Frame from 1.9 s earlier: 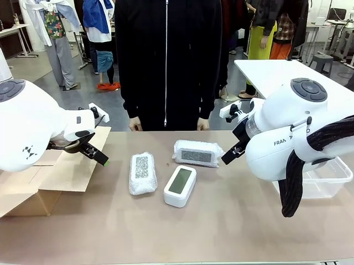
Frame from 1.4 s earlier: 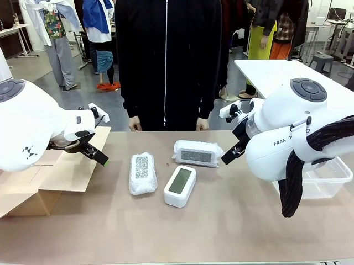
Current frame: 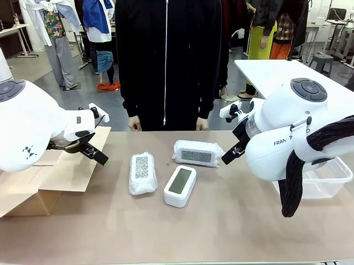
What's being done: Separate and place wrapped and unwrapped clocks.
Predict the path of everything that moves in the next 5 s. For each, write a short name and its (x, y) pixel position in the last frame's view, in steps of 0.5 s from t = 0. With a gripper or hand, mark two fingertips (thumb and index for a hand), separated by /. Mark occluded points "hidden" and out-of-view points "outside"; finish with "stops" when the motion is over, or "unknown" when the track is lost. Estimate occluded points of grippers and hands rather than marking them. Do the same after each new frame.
hand on the left: (141, 131)/(135, 130) (140, 131)/(134, 130) (139, 131)/(134, 130) (140, 131)/(134, 130) (140, 131)/(134, 130) (140, 131)/(135, 130) (141, 131)/(135, 130) (144, 117)/(139, 118) (151, 101)/(143, 108) (154, 107)/(140, 122) (154, 107)/(142, 123)
robot's left gripper: (105, 163)/(87, 151) (105, 163)/(87, 151) (105, 163)/(87, 151) (97, 148)/(80, 137) (56, 133)/(47, 122) (49, 131)/(41, 120) stops
robot's right gripper: (244, 148)/(226, 161) (244, 148)/(226, 161) (244, 147)/(225, 160) (241, 132)/(225, 146) (268, 119)/(257, 133) (280, 110)/(273, 125) stops

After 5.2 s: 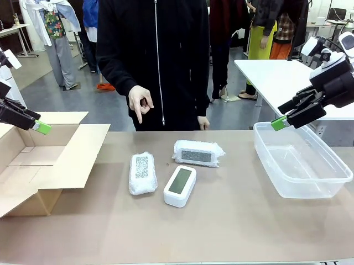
bubble-wrapped white clock: (143, 173) (143, 173) (143, 173) (143, 173) (143, 173) (143, 173) (143, 173) (143, 173) (143, 173) (142, 171) (141, 166)
hand on the left: (153, 107)/(141, 123) (157, 107)/(144, 122) (156, 106)/(143, 122) (156, 106)/(143, 121) (156, 106)/(144, 121) (156, 106)/(144, 121) (156, 105)/(145, 120) (157, 105)/(146, 120) (158, 105)/(146, 120) (156, 97)/(145, 110) (152, 77)/(144, 86)
robot's left gripper: (48, 131)/(39, 119) (53, 129)/(44, 118) (105, 142)/(83, 133) (114, 144)/(89, 137) (141, 145)/(113, 143) (159, 155)/(131, 160) (152, 168)/(125, 173) (152, 165)/(126, 169) (153, 166)/(128, 171) (155, 170)/(130, 173) (151, 171)/(134, 173)

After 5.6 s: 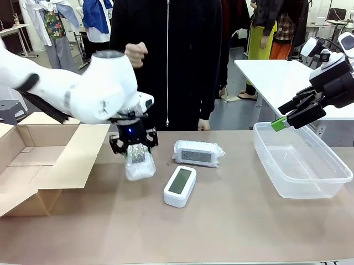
bubble-wrapped white clock: (139, 160) (111, 130) (110, 128) (109, 127) (109, 126) (94, 125) (57, 126) (29, 135) (38, 142) (46, 147) (49, 149)
hand on the left: (147, 53)/(142, 56) (138, 117)/(133, 118) (139, 123)/(135, 125) stops
robot's left gripper: (150, 156)/(129, 160) (130, 126)/(102, 127) (129, 124)/(101, 124) (128, 122)/(100, 122) (128, 122)/(100, 122) (128, 122)/(100, 122) (59, 121)/(30, 122) (51, 134)/(27, 134) (59, 143)/(37, 143) (59, 143)/(37, 143) (64, 144)/(44, 144)

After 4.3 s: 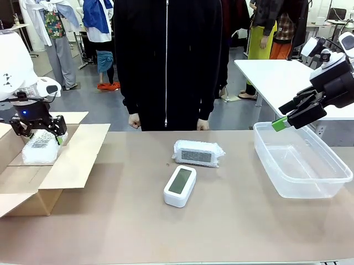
bubble-wrapped white clock: (44, 146) (48, 148) (51, 153) (54, 159) stops
robot's left gripper: (59, 143)/(36, 143) (62, 143)/(41, 143) (64, 146)/(43, 146) (64, 145)/(39, 144) (51, 130)/(24, 130) (35, 119)/(5, 120) (37, 122)/(7, 123) (36, 120)/(6, 121) (36, 120)/(6, 121) (72, 109)/(45, 107) (75, 125)/(60, 120)

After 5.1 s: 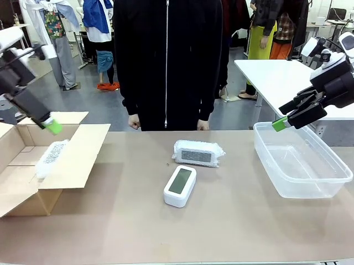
hand on the left: (139, 126)/(136, 128) (139, 126)/(136, 128) (140, 125)/(136, 127) (160, 88)/(156, 88) (175, 90)/(171, 104) (178, 96)/(176, 116) stops
robot's left gripper: (63, 130)/(51, 125) (63, 137)/(58, 128) (70, 133)/(64, 126) (70, 134)/(64, 127) (70, 134)/(64, 127) (70, 134)/(64, 127) (70, 134)/(64, 127) (70, 134)/(64, 127) (71, 133)/(64, 126) (102, 106)/(94, 94) (166, 106)/(156, 90)

